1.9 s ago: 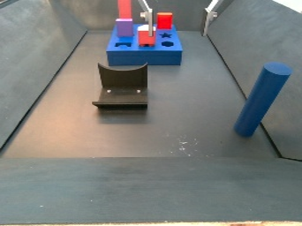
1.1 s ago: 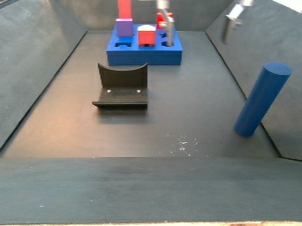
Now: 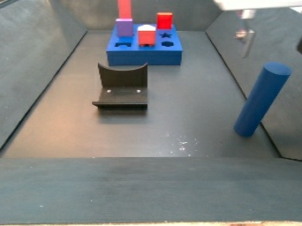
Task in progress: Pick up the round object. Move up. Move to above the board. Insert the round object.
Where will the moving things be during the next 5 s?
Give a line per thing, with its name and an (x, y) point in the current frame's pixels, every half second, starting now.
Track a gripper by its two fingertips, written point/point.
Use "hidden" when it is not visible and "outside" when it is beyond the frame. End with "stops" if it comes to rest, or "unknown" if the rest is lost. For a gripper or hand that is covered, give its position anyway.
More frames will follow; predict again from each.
blue cylinder peg: (262, 100) (262, 100) (262, 100) (263, 97) (264, 95) (265, 92) (266, 90) (267, 87) (268, 85) (269, 82) (270, 80)
gripper: (247, 55)/(298, 52) (261, 68)/outside (251, 83)/(299, 81) (248, 91)/(294, 89) (256, 93)/(284, 92) (261, 92)/(281, 91) (263, 92)/(283, 91) (262, 77)/(283, 76) (266, 67)/(288, 66) stops

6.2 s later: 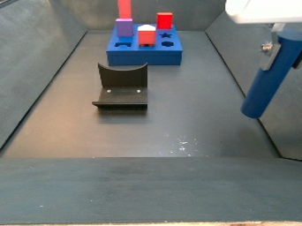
blue cylinder peg: (273, 74) (288, 57) (300, 36) (300, 37) (300, 37) (300, 37) (300, 37) (300, 37) (300, 37) (300, 37) (291, 29)
gripper: (268, 66)/(290, 65) (284, 41)/outside outside outside outside outside outside outside outside outside outside

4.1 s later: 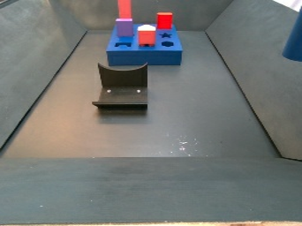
blue cylinder peg: (300, 37) (300, 37) (282, 22) (240, 0) (218, 0) hidden hidden hidden (154, 0) (149, 3) (147, 9)

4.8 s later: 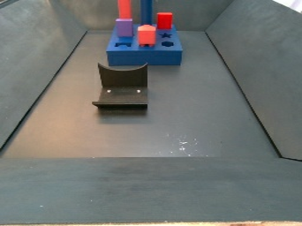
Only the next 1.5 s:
blue cylinder peg: (147, 7) (147, 12) (147, 17) (147, 22)
gripper: outside (140, 1)/(152, 1) (140, 8)/(152, 8) (142, 18)/(153, 18)

